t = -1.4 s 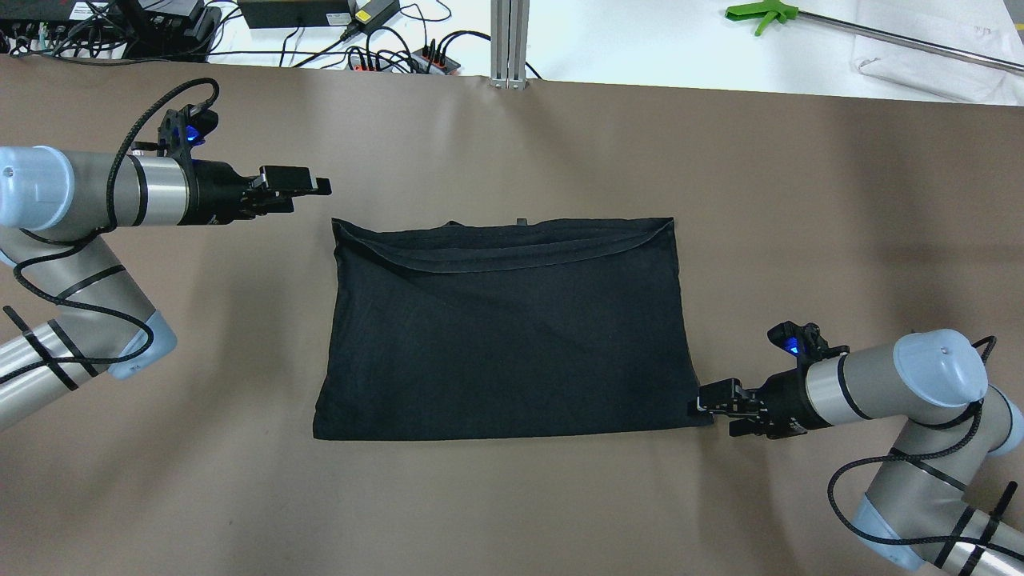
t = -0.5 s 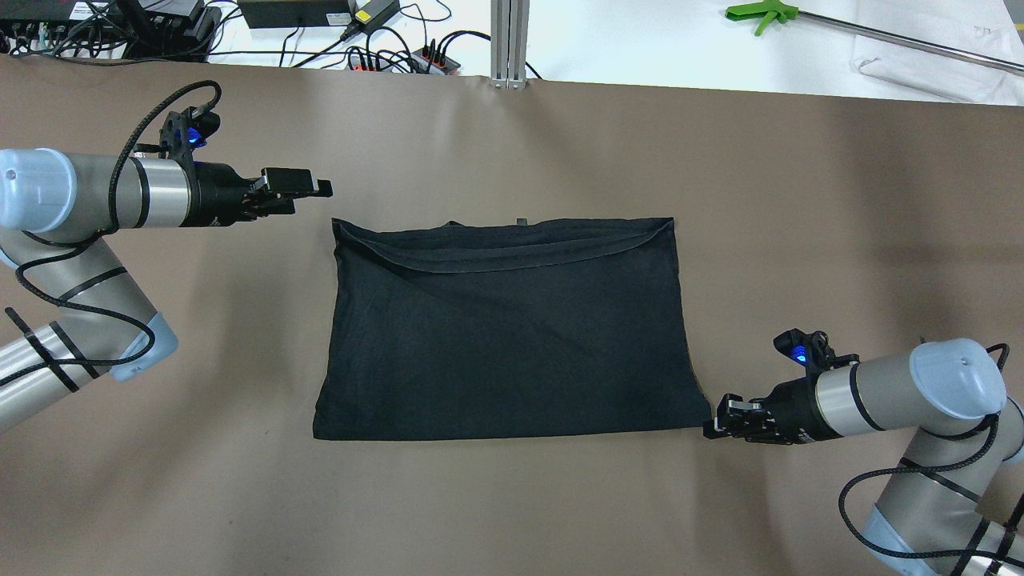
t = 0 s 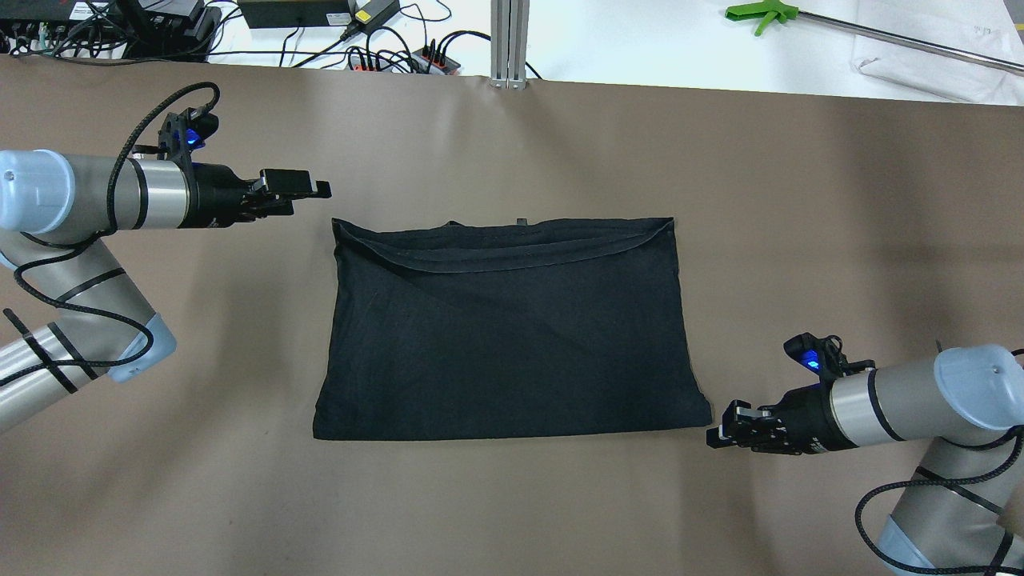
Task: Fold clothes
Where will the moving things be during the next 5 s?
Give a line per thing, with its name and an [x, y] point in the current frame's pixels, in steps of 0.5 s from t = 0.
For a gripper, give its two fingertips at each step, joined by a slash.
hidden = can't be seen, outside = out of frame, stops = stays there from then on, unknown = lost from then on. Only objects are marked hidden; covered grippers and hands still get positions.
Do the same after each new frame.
black T-shirt: [510, 331] [510, 331] [510, 331] [509, 335] [497, 358] [487, 380] [483, 394] stops
robot's left gripper: [296, 207]/[330, 191] [294, 208]/[328, 192] [294, 208]/[328, 192] [292, 208]/[327, 192] [292, 207]/[326, 191] [287, 210]/[321, 194] [284, 213]/[318, 197] [281, 217]/[315, 201] [248, 271]/[282, 257] [253, 327]/[291, 316] [257, 344]/[296, 335]
robot's right gripper: [706, 439]/[708, 440] [700, 411]/[732, 429] [676, 391]/[709, 409] [681, 401]/[684, 402] [648, 454]/[650, 454] [583, 551]/[584, 552] outside [588, 511]/[631, 520] [636, 398]/[679, 413] [647, 359]/[691, 376] [647, 358]/[691, 374]

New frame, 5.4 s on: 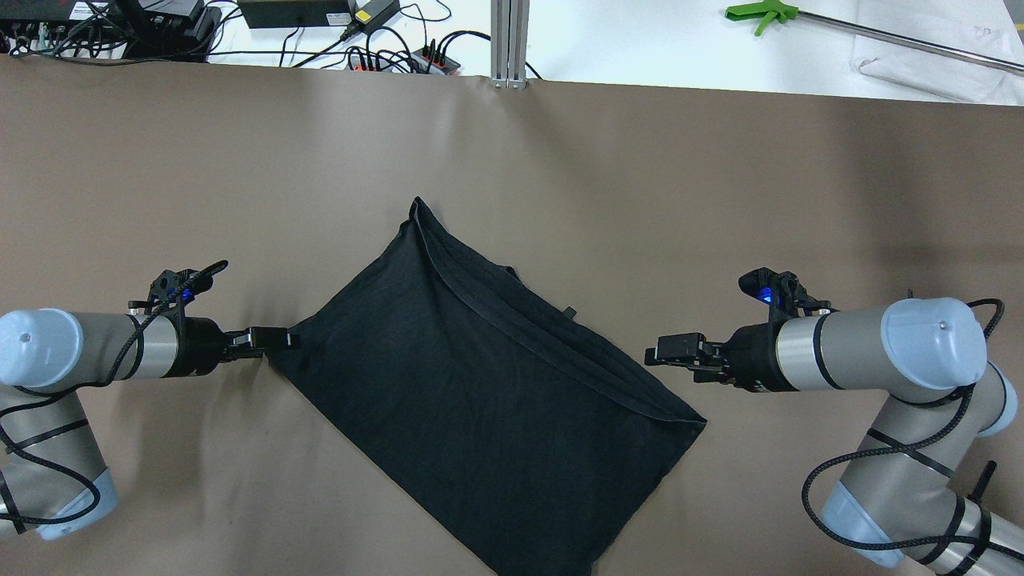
black T-shirt: [483, 394] [483, 394] [481, 385] [477, 369] [482, 344] [491, 315] stops
robot's left gripper: [264, 350]/[300, 342] [287, 353]/[300, 351] [293, 346]/[294, 346] [306, 277]/[308, 276] [375, 191]/[377, 190] [420, 142]/[423, 141] [397, 130]/[429, 125] [352, 107]/[403, 106] [317, 111]/[365, 113] stops
robot's right gripper: [647, 358]/[691, 374] [647, 357]/[691, 374] [648, 357]/[693, 373] [648, 356]/[693, 372] [652, 349]/[696, 366] [655, 346]/[699, 364] [647, 334]/[693, 353] [609, 288]/[661, 302] [557, 225]/[611, 230] [535, 209]/[586, 207] [530, 215]/[574, 212]

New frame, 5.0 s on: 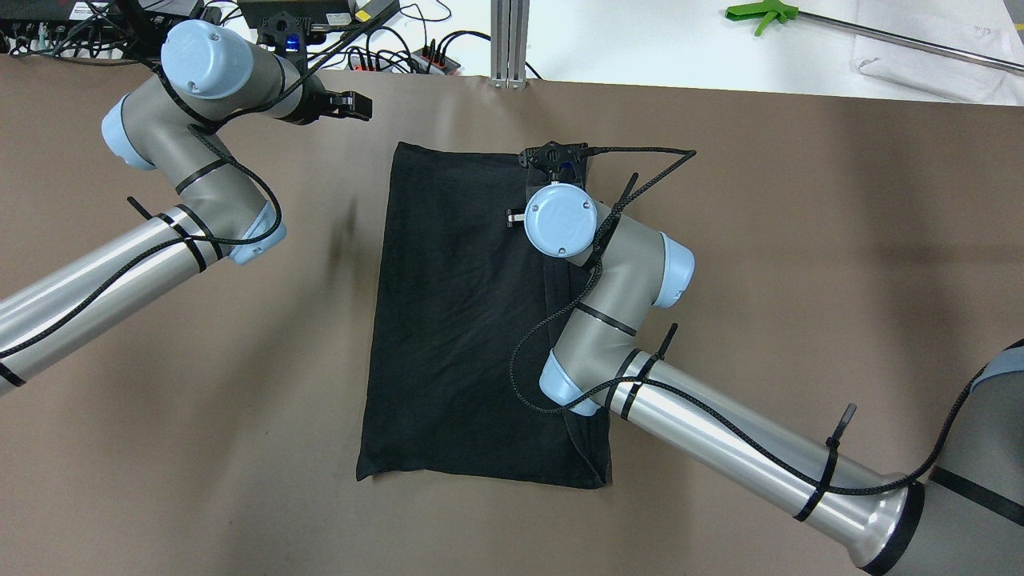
robot's left gripper: [321, 113]/[367, 115] [324, 116]/[370, 118] [325, 120]/[371, 122] [326, 120]/[372, 122] [329, 120]/[375, 121] [338, 128]/[384, 129] stops
robot's right gripper: [530, 215]/[574, 212] [533, 215]/[572, 211] [537, 211]/[568, 207] [553, 210]/[553, 210] [586, 214]/[586, 214] [600, 219]/[600, 219] [610, 224]/[617, 222] [621, 215]/[627, 214] [568, 196]/[610, 205] [503, 244]/[550, 263] [501, 267]/[547, 286]

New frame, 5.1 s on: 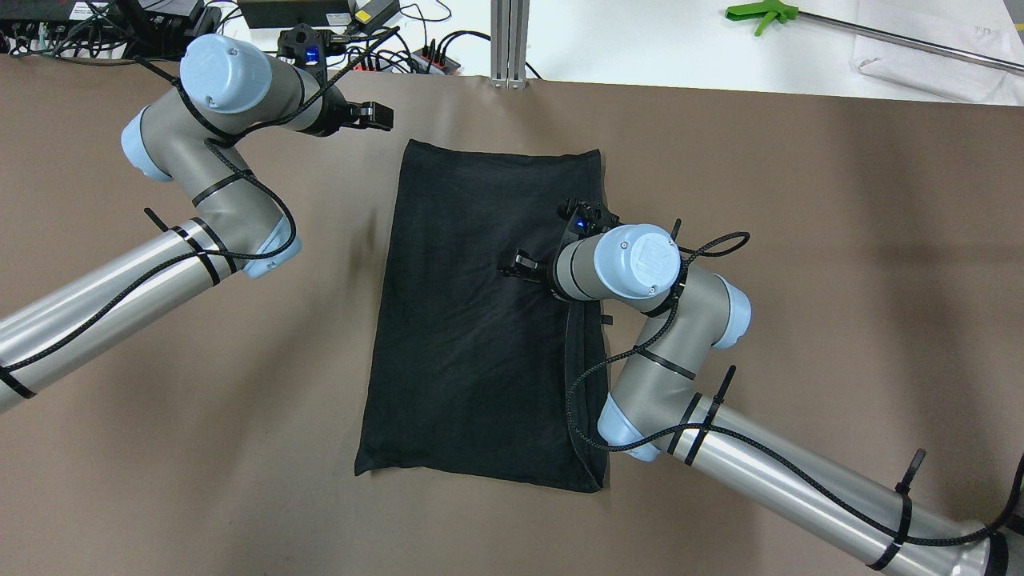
robot's right gripper: [506, 271]/[552, 289] [543, 296]/[590, 312] [571, 309]/[621, 324] [551, 293]/[601, 312] [535, 326]/[584, 342] [544, 371]/[591, 386] [547, 377]/[593, 394] [539, 389]/[585, 411] [547, 430]/[593, 452] [536, 449]/[582, 469] [520, 441]/[550, 458]

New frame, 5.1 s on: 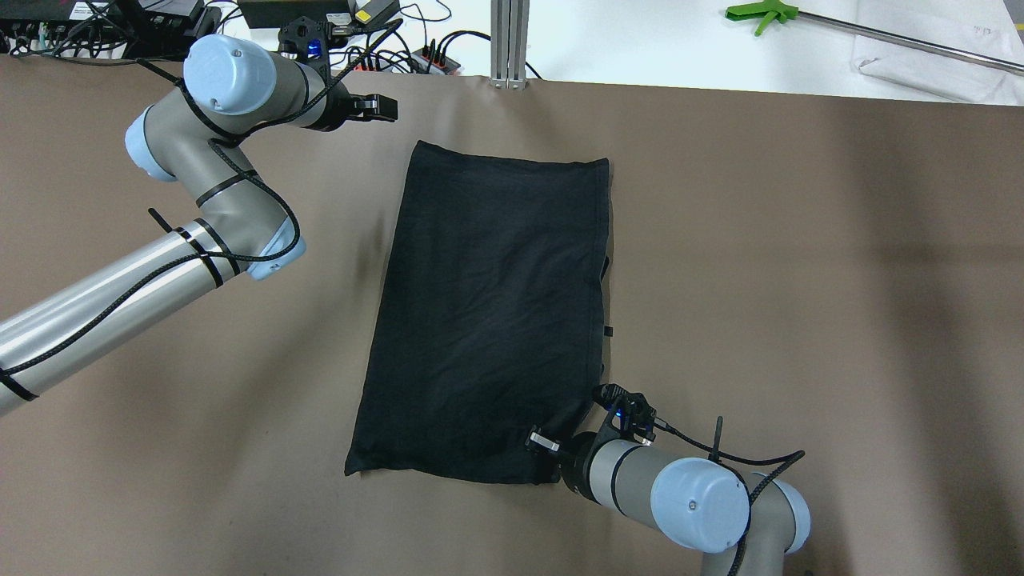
black T-shirt: [493, 320] [491, 318] [491, 316] [492, 312] [494, 308] [494, 307] [494, 307] [494, 307] [497, 311] [503, 335] [509, 360]
robot's left gripper: [344, 116]/[392, 116] [344, 116]/[392, 116] [331, 173]/[377, 163] [306, 286]/[350, 272] [334, 383]/[378, 368] [354, 446]/[399, 434] [356, 464]/[400, 453] [370, 462]/[400, 454] [399, 459]/[401, 459] [411, 462]/[412, 461] [416, 467]/[418, 467]
robot's right gripper: [523, 439]/[542, 450] [528, 437]/[530, 438] [530, 425]/[532, 427] [537, 409]/[539, 410] [541, 399]/[544, 401] [543, 396]/[545, 397] [544, 394]/[546, 395] [544, 394]/[546, 396] [541, 398]/[543, 399] [543, 463]/[545, 464] [547, 523]/[549, 524]

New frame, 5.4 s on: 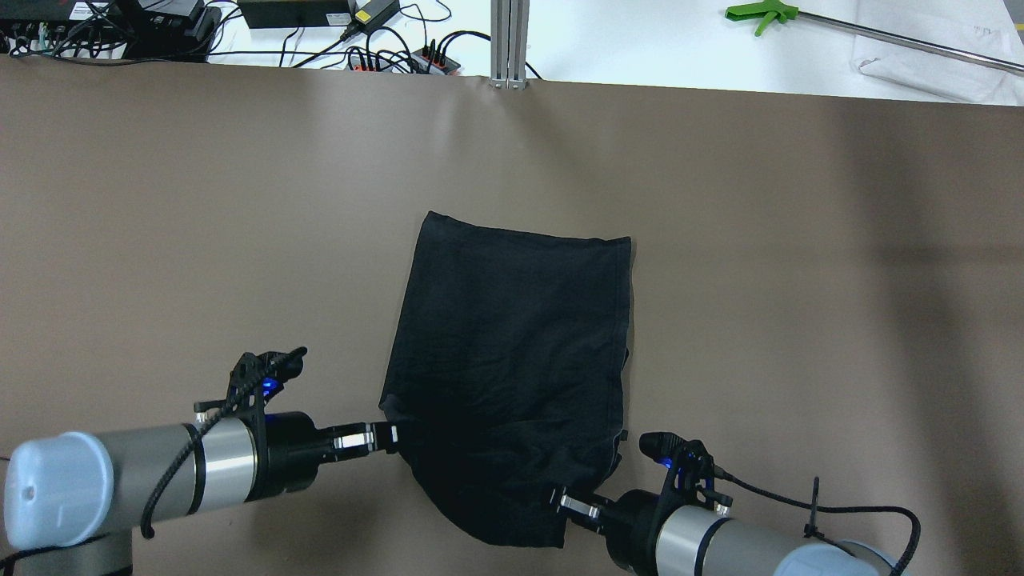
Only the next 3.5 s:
black T-shirt: [514, 378] [513, 336] [509, 319] [509, 310] stops
robot's left gripper: [411, 433]/[412, 433] [423, 323]/[425, 323] [402, 251]/[403, 251] [407, 241]/[408, 241] [417, 234]/[419, 233] [386, 209]/[420, 195] [321, 164]/[365, 148] [202, 114]/[252, 112]
robot's right gripper: [545, 496]/[547, 497] [567, 391]/[570, 392] [580, 327]/[582, 328] [573, 297]/[575, 298] [571, 286]/[582, 293] [546, 259]/[591, 286] [544, 272]/[596, 291] [719, 232]/[778, 225]

